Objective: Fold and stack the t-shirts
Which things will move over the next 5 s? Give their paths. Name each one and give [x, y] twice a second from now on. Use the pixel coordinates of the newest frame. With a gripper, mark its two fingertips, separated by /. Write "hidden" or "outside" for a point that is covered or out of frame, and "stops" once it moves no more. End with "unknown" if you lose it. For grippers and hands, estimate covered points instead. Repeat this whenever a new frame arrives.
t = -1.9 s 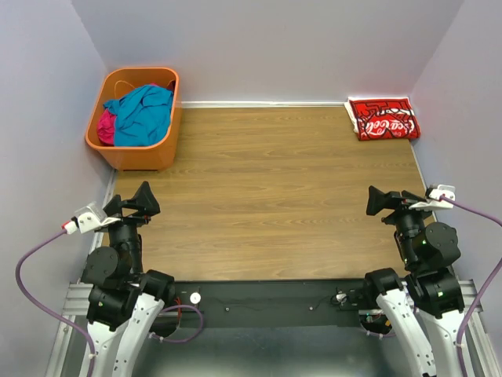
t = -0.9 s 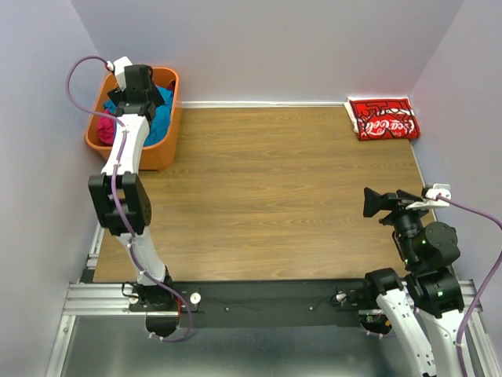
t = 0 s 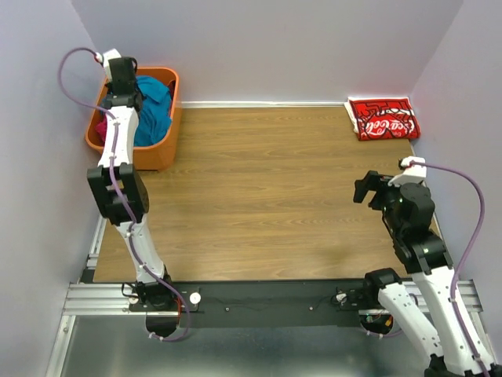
teal t-shirt: [140, 110] [157, 70] [136, 71] [122, 85] [142, 106] [143, 111] [144, 115] [140, 110] [136, 96] [152, 105] [159, 112]
pink t-shirt: [124, 121] [147, 115] [151, 113] [148, 118] [149, 120] [147, 122] [145, 123] [144, 123] [146, 125] [145, 128] [144, 129]
robot's left gripper: [129, 98]/[129, 98] [149, 37]/[149, 37] [139, 39]/[139, 39] [123, 65]/[123, 65] [120, 81]/[129, 77] [130, 111]/[145, 105] [132, 108]/[141, 105] [133, 100]/[133, 100] [100, 41]/[100, 41] [126, 65]/[126, 65] [132, 90]/[143, 86]
robot's right gripper: [358, 180]/[386, 184] [339, 165]/[365, 164] [325, 173]/[349, 166] [324, 173]/[347, 167] [322, 174]/[346, 172] [321, 175]/[345, 172] [321, 176]/[344, 174] [321, 177]/[345, 175] stops

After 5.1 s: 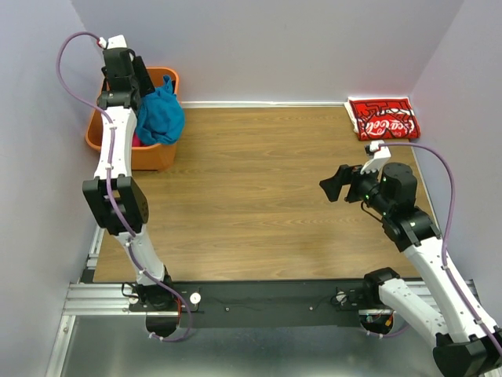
teal t-shirt: [159, 113] [159, 113] [154, 107] [141, 95] [170, 86] [227, 78] [291, 149] [308, 210] stops
pink t-shirt: [144, 129] [144, 129] [145, 129] [145, 129] [147, 132] [151, 135] [153, 139] [153, 139] [153, 139] [150, 133] [146, 112]
robot's left gripper: [128, 89]/[146, 83] [142, 124]/[155, 120] [141, 114]/[141, 114] [115, 68]/[115, 68] [79, 14]/[79, 14] [193, 4]/[193, 4] [219, 90]/[237, 96] [139, 123]/[159, 114] [132, 128]/[150, 122] [142, 116]/[142, 116] [113, 44]/[113, 44]
robot's right gripper: [322, 181]/[344, 177] [322, 181]/[345, 177] [322, 181]/[345, 177] [321, 181]/[344, 178] [323, 182]/[346, 178] [326, 181]/[349, 178] [335, 177]/[361, 175] [328, 179]/[352, 177] [329, 179]/[353, 176] [331, 177]/[356, 176] [331, 173]/[356, 172]

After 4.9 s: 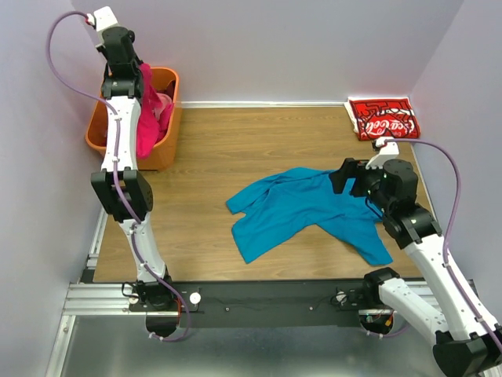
teal t-shirt: [308, 210] [308, 210] [308, 210] [308, 210] [298, 210] [285, 207] [281, 206] [282, 204] [286, 195] stops
robot's left gripper: [119, 54]/[119, 54] [101, 52]/[118, 44] [178, 115]/[197, 112] [236, 193]/[239, 193] [244, 194]/[244, 194] [220, 156]/[220, 156] [233, 158]/[241, 159] [230, 207]/[234, 208] [229, 209]/[232, 209] [224, 210]/[226, 210] [230, 198]/[237, 200]
robot's right gripper: [331, 174]/[357, 173] [326, 173]/[351, 172] [302, 185]/[323, 185] [279, 208]/[299, 205] [272, 217]/[291, 212] [241, 226]/[258, 218] [316, 179]/[330, 182] [338, 196]/[339, 196] [334, 159]/[334, 159] [328, 124]/[331, 126] [330, 173]/[334, 175]

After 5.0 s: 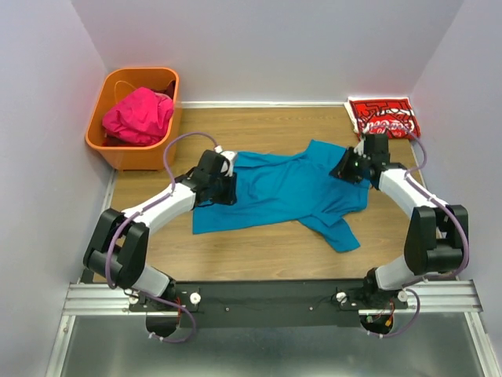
teal t-shirt: [285, 192] [285, 192] [285, 192] [283, 185] [275, 176] [268, 184] stops
robot's left gripper: [230, 198]/[237, 200] [286, 196]/[288, 198] [274, 216]/[275, 216] [271, 221]/[271, 221] [262, 230]/[262, 230] [255, 221]/[261, 224] [258, 183]/[268, 186] stops
robot's right gripper: [330, 173]/[334, 175] [329, 192]/[333, 194] [329, 195]/[332, 197] [325, 177]/[328, 179] [320, 148]/[322, 150] [332, 144]/[340, 147] [326, 180]/[338, 186] [320, 196]/[333, 202] [323, 202]/[323, 202] [326, 206]/[327, 207] [322, 204]/[333, 213]

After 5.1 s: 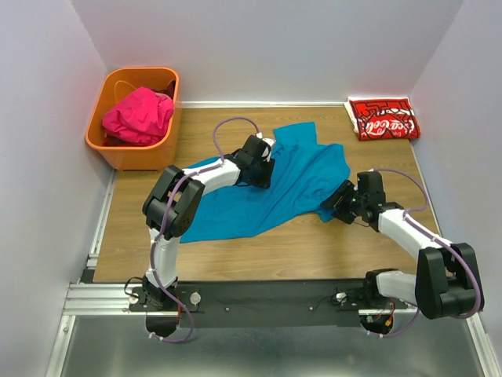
teal t-shirt: [265, 187] [265, 187] [265, 187] [269, 191] [274, 196] [274, 196] [272, 190] [274, 166] stops
robot's left gripper: [259, 182]/[269, 185] [259, 182]/[269, 185] [259, 182]/[269, 185] [259, 182]/[269, 185] [256, 179]/[266, 182] [244, 175]/[255, 178] [212, 189]/[222, 188] [210, 164]/[222, 163] [285, 167]/[298, 176] [321, 186]/[330, 193] [322, 194]/[329, 198]
robot's right gripper: [322, 203]/[332, 213] [322, 198]/[327, 205] [323, 202]/[323, 202] [312, 234]/[312, 234] [311, 213]/[320, 216] [330, 207]/[337, 211] [335, 187]/[341, 192] [337, 163]/[345, 169] [341, 181]/[357, 192] [366, 176]/[388, 192] [367, 183]/[388, 199]

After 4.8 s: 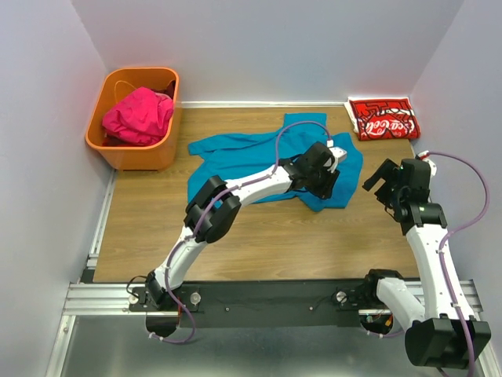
teal t-shirt: [275, 166] [275, 166] [275, 166] [275, 171] [278, 175] [278, 176] [278, 176] [278, 177] [278, 177] [278, 170] [281, 163]
robot's left gripper: [323, 191]/[330, 196] [318, 195]/[326, 199] [326, 198]/[326, 198] [331, 223]/[331, 223] [322, 236]/[326, 246] [292, 210]/[298, 218] [249, 185]/[257, 188] [230, 181]/[238, 182] [214, 181]/[223, 181] [209, 171]/[217, 170] [205, 168]/[218, 166]
robot's right gripper: [368, 182]/[390, 198] [366, 184]/[387, 200] [365, 184]/[386, 200] [368, 183]/[390, 199] [370, 178]/[392, 194] [353, 185]/[368, 197] [329, 215]/[333, 219] [330, 231]/[333, 235] [341, 201]/[345, 205] [346, 186]/[350, 189] [352, 158]/[361, 166]

